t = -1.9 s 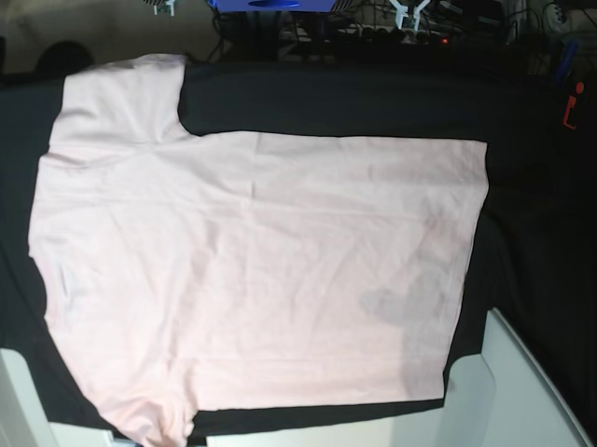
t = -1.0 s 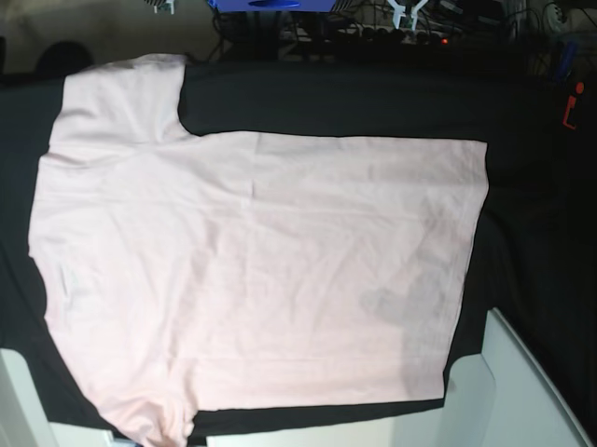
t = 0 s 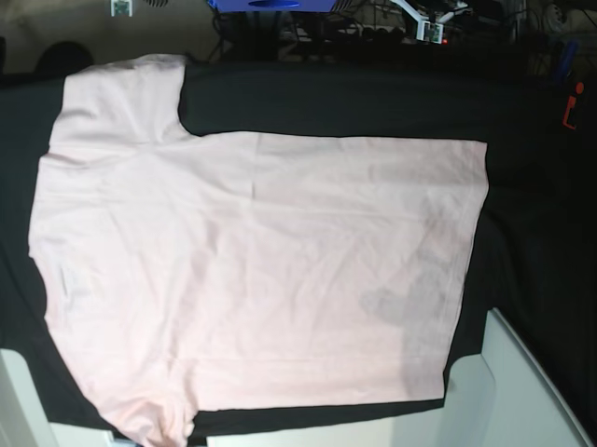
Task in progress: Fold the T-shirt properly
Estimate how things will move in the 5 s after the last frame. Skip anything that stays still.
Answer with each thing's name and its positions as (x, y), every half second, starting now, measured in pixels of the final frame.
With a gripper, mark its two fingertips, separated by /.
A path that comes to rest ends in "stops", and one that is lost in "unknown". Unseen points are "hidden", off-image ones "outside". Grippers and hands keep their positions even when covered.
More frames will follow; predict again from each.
robot's left gripper: (409, 30)/(409, 30) (459, 71)/(458, 71) (499, 110)/(478, 109) (499, 113)/(477, 112) (500, 115)/(478, 114) (500, 128)/(478, 128) (528, 137)/(490, 150) (511, 130)/(476, 145) (483, 152)/(446, 165) (468, 162)/(453, 168) (464, 148)/(463, 148)
robot's right gripper: outside (57, 61)/(56, 61) (89, 135)/(58, 125) (58, 145)/(21, 126) (87, 127)/(53, 115) (105, 124)/(97, 122) (108, 120)/(107, 120) (108, 120)/(107, 120) (109, 120)/(107, 120) (109, 120)/(108, 120) (99, 114)/(97, 114)

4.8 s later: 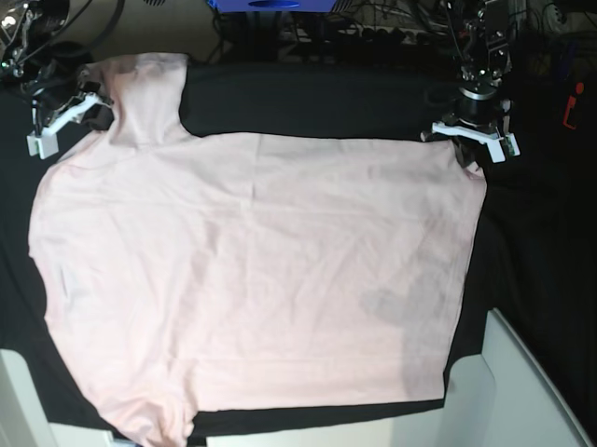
pale pink T-shirt: (238, 257) (242, 245) (246, 234) (246, 229) (241, 243) (239, 264) (243, 267) (250, 254) (257, 242) (257, 248) (256, 259)
robot's left gripper: (460, 158)/(459, 158) (468, 140)/(467, 140) (493, 127)/(492, 127) (488, 116)/(486, 117) (480, 154)/(479, 154) (481, 195)/(479, 196) (509, 209)/(507, 210) (525, 162)/(523, 162) (523, 136)/(521, 136) (522, 137)/(520, 137) (517, 149)/(515, 150)
robot's right gripper: (109, 120)/(107, 120) (81, 118)/(79, 118) (59, 92)/(58, 92) (48, 118)/(46, 118) (27, 167)/(26, 167) (14, 193)/(12, 193) (33, 196)/(31, 196) (35, 158)/(33, 158) (38, 133)/(36, 133) (30, 147)/(28, 147) (40, 185)/(39, 185)

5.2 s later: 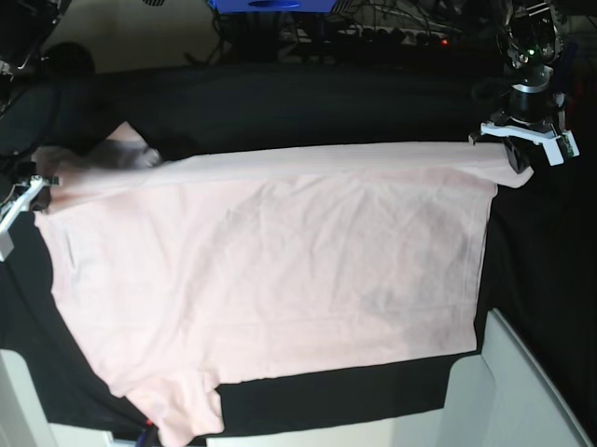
pale pink T-shirt: (256, 264) (254, 267) (252, 271) (253, 272) (254, 272) (254, 272) (254, 272) (255, 273) stops
robot's left gripper: (516, 161)/(515, 162) (510, 189)/(509, 190) (500, 206)/(499, 207) (544, 221)/(518, 235) (542, 135)/(519, 143) (522, 110)/(521, 111) (522, 108)/(521, 109) (518, 108)/(518, 108) (515, 106)/(514, 107) stops
robot's right gripper: (44, 198)/(43, 198) (47, 227)/(46, 227) (62, 240)/(60, 240) (50, 247)/(13, 233) (56, 184)/(23, 166) (73, 178)/(50, 166) (68, 165)/(67, 165) (51, 214)/(50, 213) (113, 267)/(112, 266) (138, 317)/(137, 317) (144, 356)/(125, 348)

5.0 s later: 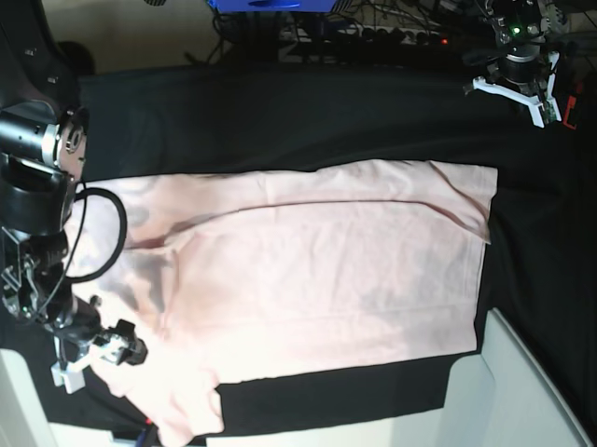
pale pink T-shirt: (257, 276) (257, 276) (257, 276) (257, 276) (257, 276) (257, 276) (257, 276) (257, 276) (258, 275) (258, 275) (260, 258)
robot's left gripper: (512, 105)/(512, 105) (513, 104)/(512, 105) (521, 103)/(505, 109) (518, 101)/(502, 107) (523, 121)/(510, 129) (533, 137)/(494, 164) (517, 160)/(481, 189) (490, 166)/(456, 190) (479, 172)/(463, 183) (472, 173)/(470, 174) (486, 150)/(484, 151)
robot's right gripper: (144, 356)/(125, 348) (47, 253)/(28, 226) (59, 211)/(50, 175) (68, 225)/(65, 199) (73, 206)/(73, 205) (77, 202)/(77, 201) (77, 201)/(77, 200) (79, 197)/(79, 196) (79, 197)/(79, 196) (80, 197)/(79, 196) (68, 182)/(68, 181)

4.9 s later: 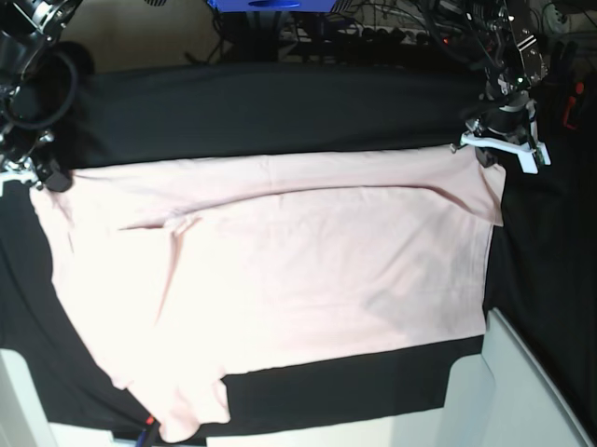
pale pink T-shirt: (260, 264) (259, 236) (258, 220) stops
robot's left gripper: (484, 157)/(481, 158) (488, 133)/(486, 134) (488, 122)/(486, 123) (538, 101)/(513, 116) (508, 141)/(504, 143) (470, 127)/(470, 127) (468, 135)/(468, 135) (468, 152)/(468, 152) (469, 153)/(469, 153) (508, 163)/(508, 163) (547, 180)/(541, 184)
robot's right gripper: (68, 186)/(68, 185) (66, 146)/(65, 145) (68, 124)/(67, 123) (82, 131)/(79, 107) (83, 159)/(74, 154) (170, 127)/(170, 127) (214, 125)/(214, 125) (219, 149)/(219, 149) (216, 181)/(216, 181) (170, 216)/(170, 216) (63, 252)/(63, 252)

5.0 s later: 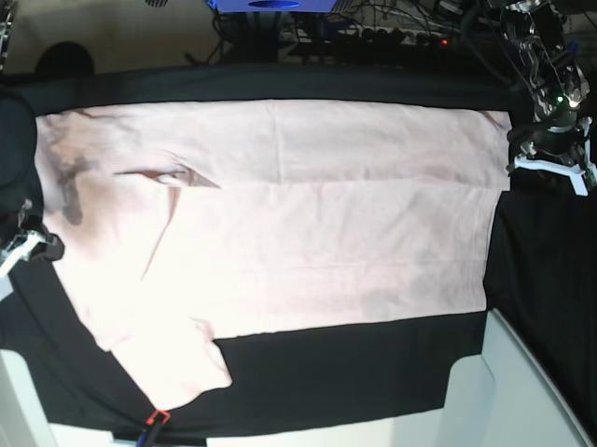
robot's left gripper: (547, 180)/(541, 184) (545, 163)/(532, 170) (539, 120)/(526, 125) (538, 97)/(525, 103) (553, 89)/(515, 106) (522, 104)/(486, 122) (510, 108)/(474, 124) (494, 122)/(483, 128) (488, 121)/(486, 122) (488, 121)/(486, 122) (490, 105)/(488, 106)
robot's right gripper: (63, 252)/(63, 252) (47, 216)/(46, 216) (47, 146)/(22, 127) (59, 140)/(35, 120) (63, 139)/(40, 118) (63, 139)/(40, 118) (63, 139)/(40, 118) (63, 139)/(40, 118) (63, 139)/(40, 118) (76, 127)/(75, 126) (73, 121)/(72, 120)

